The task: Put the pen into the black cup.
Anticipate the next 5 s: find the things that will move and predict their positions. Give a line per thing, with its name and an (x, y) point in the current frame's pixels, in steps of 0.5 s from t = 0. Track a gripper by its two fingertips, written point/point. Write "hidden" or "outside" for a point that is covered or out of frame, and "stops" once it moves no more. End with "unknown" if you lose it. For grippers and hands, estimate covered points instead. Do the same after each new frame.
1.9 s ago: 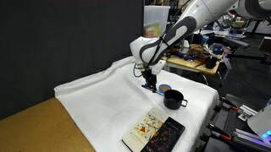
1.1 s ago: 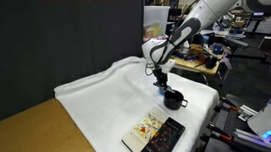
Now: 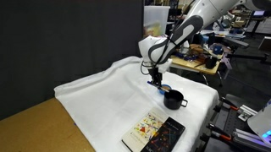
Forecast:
pen with blue cap: (158, 87) (151, 82) (144, 76) (138, 69) (135, 66) (135, 68) (135, 68) (135, 69) (135, 71) stops
gripper: (160, 87)/(160, 89) (155, 82)/(154, 83) (143, 76)/(142, 78) (137, 69)/(136, 70) (136, 67)/(135, 68) (137, 69)/(135, 70) (137, 69)/(135, 70) (137, 70)/(135, 72) (137, 73)/(136, 74) stops

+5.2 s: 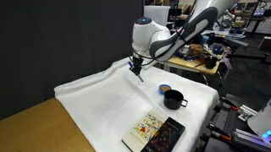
pen with blue cap: (136, 72) (137, 72) (142, 71) (149, 72) (156, 75) (161, 77) (161, 78) (162, 78) (165, 81) (169, 86) (169, 88)
gripper: (138, 73)/(136, 74) (138, 73)/(136, 75) (142, 72)/(141, 73) (152, 73)/(151, 74) (160, 77)/(158, 78) (162, 78)/(161, 79) (161, 78)/(160, 79) (161, 78)/(159, 79) (166, 82)/(165, 83) (171, 88)/(169, 89) (171, 90)/(170, 91)

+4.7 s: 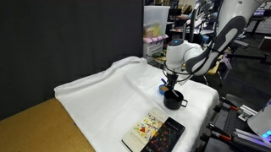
pen with blue cap: (170, 87) (169, 89) (169, 91) (169, 91) (169, 91) (169, 91) (170, 93) (171, 96) stops
gripper: (171, 89)/(170, 90) (171, 90)/(170, 91) (171, 92)/(170, 94) (171, 93)/(170, 94) (171, 93)/(170, 94) (171, 93)/(170, 94) (172, 92)/(169, 94) stops

